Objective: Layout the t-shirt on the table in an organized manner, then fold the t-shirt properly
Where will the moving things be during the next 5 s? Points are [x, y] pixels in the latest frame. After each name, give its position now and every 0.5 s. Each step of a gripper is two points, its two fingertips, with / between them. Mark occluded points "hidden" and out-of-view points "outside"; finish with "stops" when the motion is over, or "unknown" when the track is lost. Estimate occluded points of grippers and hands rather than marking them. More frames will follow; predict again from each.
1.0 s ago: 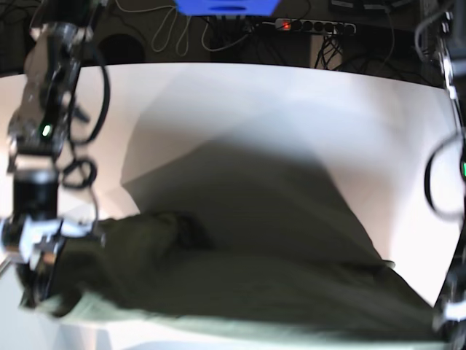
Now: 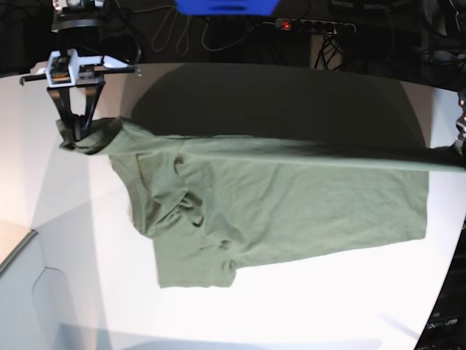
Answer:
green t-shirt: [258, 195] [259, 185] [260, 175] [261, 166] [262, 165] [262, 165] [262, 165] [252, 164] [242, 164] [233, 163] [233, 161]
robot's left gripper: outside [450, 137]/[449, 138] [434, 103]/[433, 104] [454, 82]/[447, 97] outside [446, 160]/[437, 178] [439, 156]/[426, 180] [423, 154]/[408, 175] [404, 179]/[387, 200] [393, 191]/[373, 209] [395, 183]/[375, 201]
robot's right gripper: [81, 143]/[79, 143] [95, 110]/[93, 110] [100, 83]/[98, 83] [92, 77]/[66, 79] [87, 133]/[58, 134] [152, 229]/[127, 230] [163, 257]/[141, 255] [156, 235]/[135, 231] [116, 224]/[114, 224] [95, 210]/[92, 209] [102, 239]/[80, 236]

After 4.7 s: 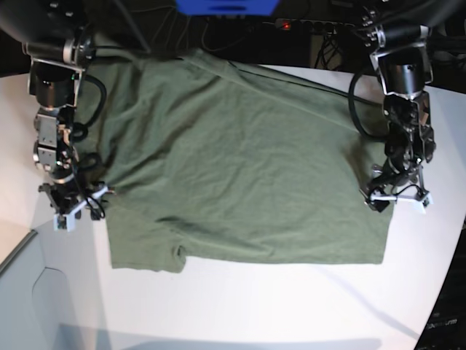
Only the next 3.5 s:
green t-shirt: [230, 162] [235, 160] [240, 158] stops
robot's left gripper: [393, 186]/[374, 204] [396, 180]/[376, 198] [406, 171]/[386, 189] stops
robot's right gripper: [98, 217]/[82, 216] [117, 262]/[95, 259] [138, 238]/[120, 235] [131, 232]/[113, 228] [136, 263]/[122, 262] [144, 224]/[143, 224] [134, 234]/[133, 234] [90, 259]/[89, 258]

